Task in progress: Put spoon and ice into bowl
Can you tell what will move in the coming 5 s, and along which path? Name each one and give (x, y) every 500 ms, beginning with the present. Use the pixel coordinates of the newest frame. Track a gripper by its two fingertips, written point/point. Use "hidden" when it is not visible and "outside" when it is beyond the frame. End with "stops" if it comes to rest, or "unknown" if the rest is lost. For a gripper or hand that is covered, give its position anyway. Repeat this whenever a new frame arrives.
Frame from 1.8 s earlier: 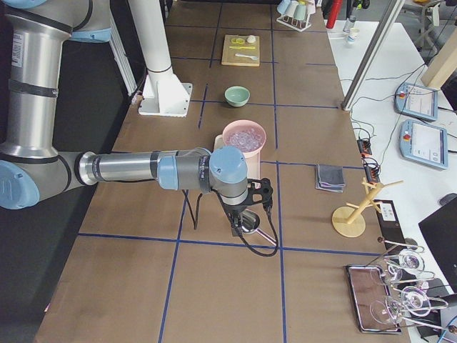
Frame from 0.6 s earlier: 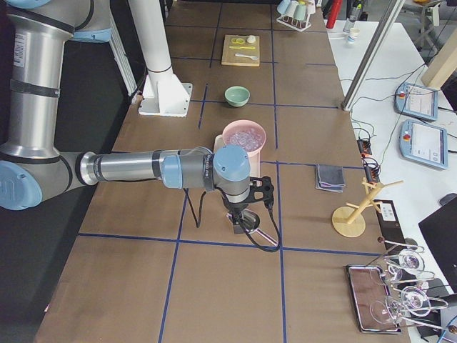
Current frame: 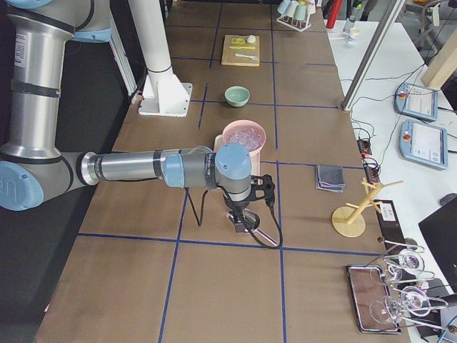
white spoon: (246, 56) (246, 56) (246, 56) (246, 56) (246, 56) (247, 60) (247, 65) (247, 71) (238, 83) (230, 93) (231, 93)
right gripper: outside outside (254, 47)/(254, 45) (251, 52)/(251, 49) (248, 57)/(248, 54) (247, 62)/(247, 59) (248, 67)/(248, 65) (248, 73)/(248, 70) (239, 81)/(240, 79) (232, 87)/(234, 85) (242, 74)/(243, 73)

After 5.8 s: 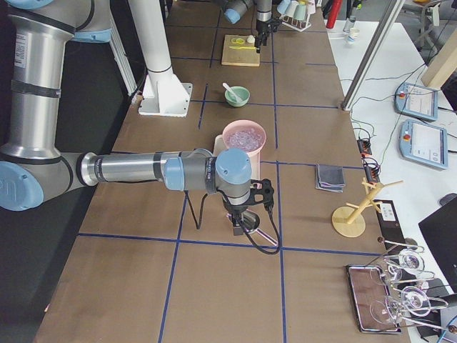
left gripper: (239, 235)/(239, 231) (238, 236)/(238, 232) (240, 233)/(240, 229) (245, 222)/(245, 218) (250, 197)/(249, 193) (253, 165)/(252, 162) (254, 145)/(252, 143) (251, 143)/(249, 140) (249, 142)/(246, 139) stops

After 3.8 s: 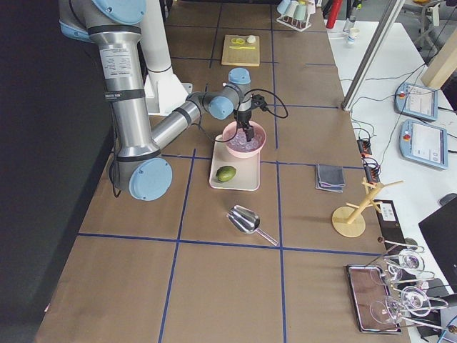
clear ice cube: (244, 141) (244, 141) (244, 141) (244, 141) (245, 134) (240, 111) (237, 99) (236, 96) (236, 97) stops
left gripper: (250, 141)/(247, 139) (248, 142)/(246, 139) (247, 142)/(244, 140) (245, 143)/(243, 141) (247, 135)/(245, 134) (242, 111)/(239, 110) (239, 99)/(236, 98) (238, 95)/(235, 94) (238, 96)/(233, 95) (237, 96)/(232, 95) (243, 99)/(239, 97)

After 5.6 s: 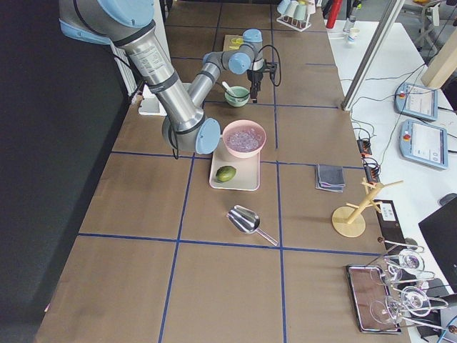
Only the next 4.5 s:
left gripper: (256, 103)/(253, 101) (267, 121)/(265, 119) (278, 141)/(276, 138) (281, 179)/(279, 176) (255, 217)/(255, 214) (239, 237)/(239, 233) (231, 241)/(231, 237) (224, 245)/(224, 241) (225, 244)/(225, 239) (227, 242)/(227, 238)

